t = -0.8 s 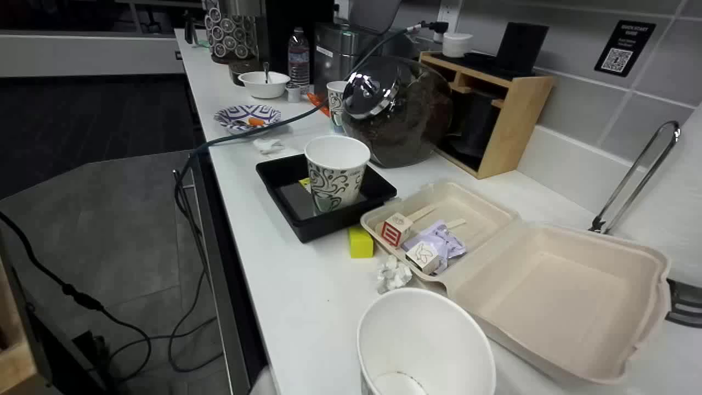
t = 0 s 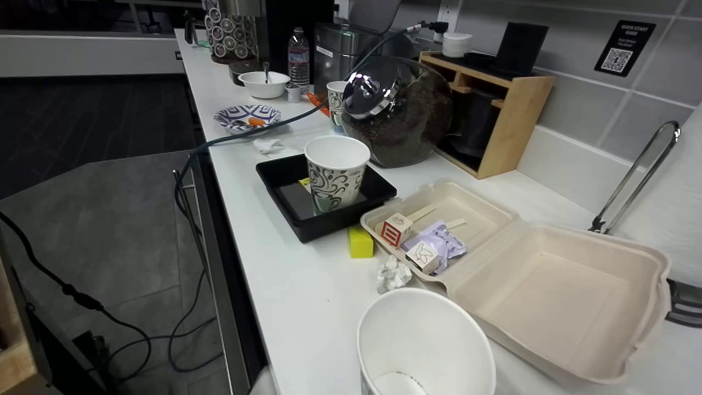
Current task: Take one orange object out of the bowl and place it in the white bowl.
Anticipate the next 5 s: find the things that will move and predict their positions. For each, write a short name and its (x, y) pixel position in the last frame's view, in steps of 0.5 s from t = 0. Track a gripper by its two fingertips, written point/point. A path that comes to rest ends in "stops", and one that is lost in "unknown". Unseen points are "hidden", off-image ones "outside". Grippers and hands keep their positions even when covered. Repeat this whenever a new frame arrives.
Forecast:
gripper: (109, 5)/(92, 0) (109, 5)/(92, 0) (109, 5)/(92, 0) (109, 5)/(92, 0) (109, 5)/(92, 0) (109, 5)/(92, 0) (144, 16)/(138, 11) (192, 46)/(194, 41) (201, 65)/(206, 58) (224, 80)/(239, 71) (249, 111)/(261, 99)

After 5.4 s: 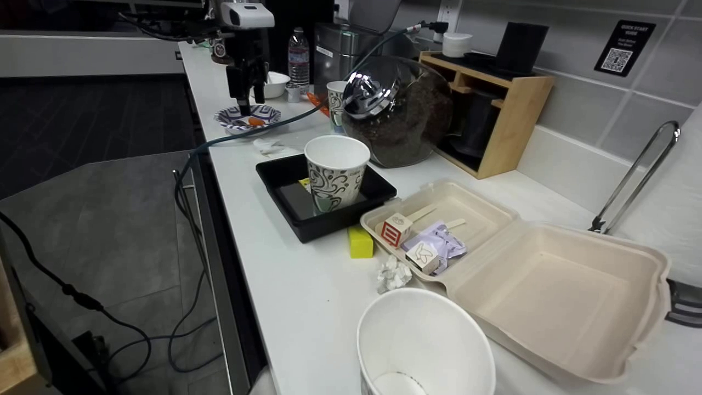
small orange object: (256, 122) (258, 121) (262, 117) (263, 94) (246, 47) (233, 15) (237, 11) (242, 7) (248, 12) (250, 14) (236, 8)
gripper: (248, 115)/(261, 103) (253, 123)/(259, 117) (259, 130)/(265, 124) (264, 116)/(265, 115) (247, 69)/(247, 68) (234, 35)/(234, 34) (242, 31)/(242, 31) (254, 35)/(254, 35) (265, 51)/(265, 50) (266, 53)/(262, 49) (267, 51)/(258, 50)

